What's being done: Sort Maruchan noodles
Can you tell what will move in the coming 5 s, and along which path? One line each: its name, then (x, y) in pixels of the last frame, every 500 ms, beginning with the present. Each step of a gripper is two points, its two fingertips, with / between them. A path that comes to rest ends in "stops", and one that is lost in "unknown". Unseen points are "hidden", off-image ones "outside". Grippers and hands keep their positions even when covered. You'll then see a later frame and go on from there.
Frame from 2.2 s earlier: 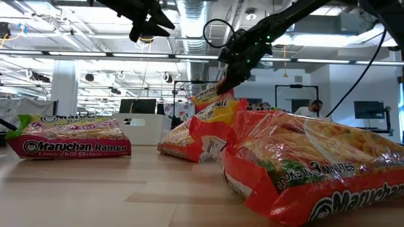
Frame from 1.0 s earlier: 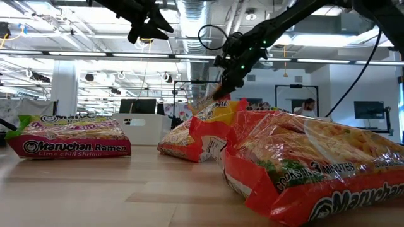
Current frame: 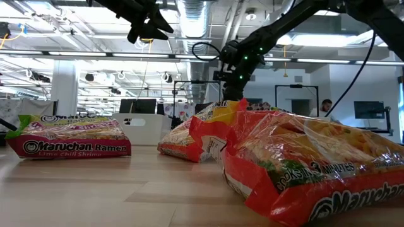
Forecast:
robot's left gripper: (168, 38)/(172, 32) (168, 38)/(172, 33) (164, 37)/(169, 31) (162, 26)/(165, 19) (159, 24)/(163, 18) (158, 27)/(162, 20) (157, 30)/(161, 24) (150, 21)/(153, 14) (143, 25)/(145, 18) stops
robot's right gripper: (219, 110)/(220, 109) (231, 90)/(232, 91) (231, 79)/(232, 84) (243, 108)/(246, 111) (231, 117)/(235, 119) (218, 119)/(222, 122) (216, 105)/(220, 109) (235, 83)/(239, 88) (250, 50)/(254, 54) (283, 36)/(288, 40) (291, 57)/(296, 63)

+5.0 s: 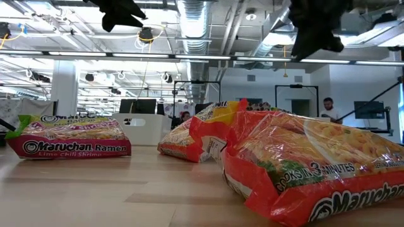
blue ramen packet: hidden hidden hidden hidden hidden hidden (237, 121) (229, 106) (230, 81) (233, 53) (242, 30)
orange ramen packet: (205, 132) (205, 132) (205, 132) (205, 132) (205, 132) (203, 132) (195, 133) (187, 134) stops
robot's left gripper: (143, 25)/(145, 18) (143, 26)/(145, 18) (143, 26)/(145, 18) (141, 28)/(144, 20) (141, 29)/(144, 21) (139, 31)/(142, 23) (139, 31)/(142, 23) (139, 31)/(142, 22) (141, 35)/(144, 25) (164, 37)/(166, 21) (190, 33)/(191, 14)
robot's right gripper: (291, 57)/(296, 63) (274, 66)/(276, 75) (274, 66)/(274, 78) (272, 99)/(277, 114) (261, 115)/(266, 130) (250, 116)/(253, 132) (245, 115)/(246, 120) (243, 96)/(243, 96) (242, 61)/(242, 61) (247, 34)/(247, 34) (255, 23)/(255, 24)

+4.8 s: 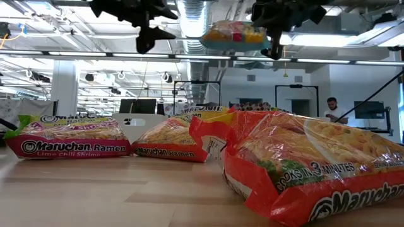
blue ramen packet: (235, 36) (251, 29) (263, 33) (265, 36) (260, 34) (256, 33) (244, 32) (219, 32) (196, 31) (169, 38) (169, 59)
robot's left gripper: (177, 36)/(179, 18) (210, 31)/(209, 10) (232, 33)/(231, 9) (239, 36)/(237, 11) (240, 30)/(237, 9) (239, 29)/(238, 17) (231, 29)/(229, 19) (208, 28)/(208, 20) (180, 25)/(181, 20) (156, 29)/(158, 26) (156, 54)/(158, 50)
robot's right gripper: (252, 27)/(252, 28) (262, 23)/(261, 23) (266, 22)/(266, 23) (265, 26)/(265, 26) (263, 24)/(263, 24) (263, 23)/(263, 26) (259, 22)/(259, 40) (256, 15)/(255, 33) (258, 6)/(256, 23) (251, 13)/(250, 29) (250, 17)/(249, 33)

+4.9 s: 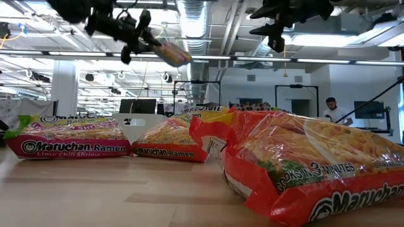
blue ramen packet: (172, 54) (160, 78) (148, 101) (145, 103) (155, 91) (142, 115) (140, 131) hidden hidden hidden hidden
robot's left gripper: (158, 51)/(161, 47) (142, 79)/(145, 75) (134, 95)/(138, 90) (133, 99)/(136, 94) (144, 83)/(147, 79) (141, 80)/(144, 77) (150, 60)/(152, 57) (162, 43)/(163, 40) (159, 47)/(162, 41) (143, 74)/(147, 72) (150, 98)/(152, 98)
robot's right gripper: (250, 17)/(250, 33) (250, 17)/(249, 33) (250, 17)/(249, 33) (250, 17)/(249, 33) (250, 17)/(250, 33) (250, 17)/(250, 33) (246, 11)/(245, 26) outside/(241, 16) outside/(241, 15) (244, 0)/(242, 17) (244, 3)/(242, 20)

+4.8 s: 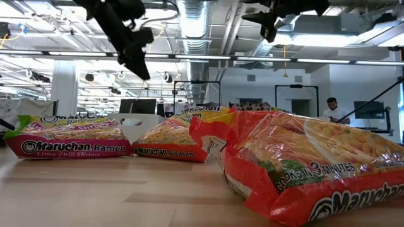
robot's left gripper: (147, 82)/(149, 82) (148, 116)/(149, 117) (145, 119)/(147, 121) (148, 115)/(151, 118) (149, 116)/(152, 119) (150, 118)/(150, 118) (149, 118)/(149, 118) (152, 99)/(152, 99) (150, 98)/(151, 98) (147, 105)/(148, 104) (146, 114)/(146, 115)

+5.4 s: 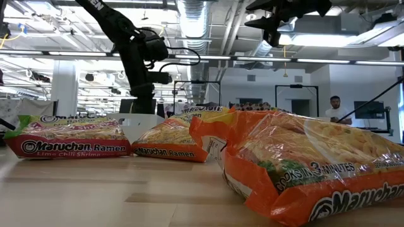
blue ramen packet: hidden hidden hidden hidden hidden hidden (143, 118) (141, 123) (139, 127) stops
robot's left gripper: (152, 118)/(152, 119) (152, 118)/(152, 120) (150, 123)/(149, 125) (151, 123)/(151, 126) (151, 134)/(151, 135) (153, 120)/(153, 120) (156, 87)/(156, 87) (163, 59)/(163, 59) (169, 47)/(169, 47) (164, 24)/(164, 24) (158, 15)/(163, 13)
robot's right gripper: (246, 9)/(245, 25) (245, 10)/(245, 27) (245, 12)/(244, 28) (245, 12)/(244, 28) (245, 11)/(244, 27) (244, 12)/(244, 28) (244, 12)/(244, 28) (244, 12)/(244, 28) (244, 12)/(244, 28) outside/(237, 12) outside/(237, 13)

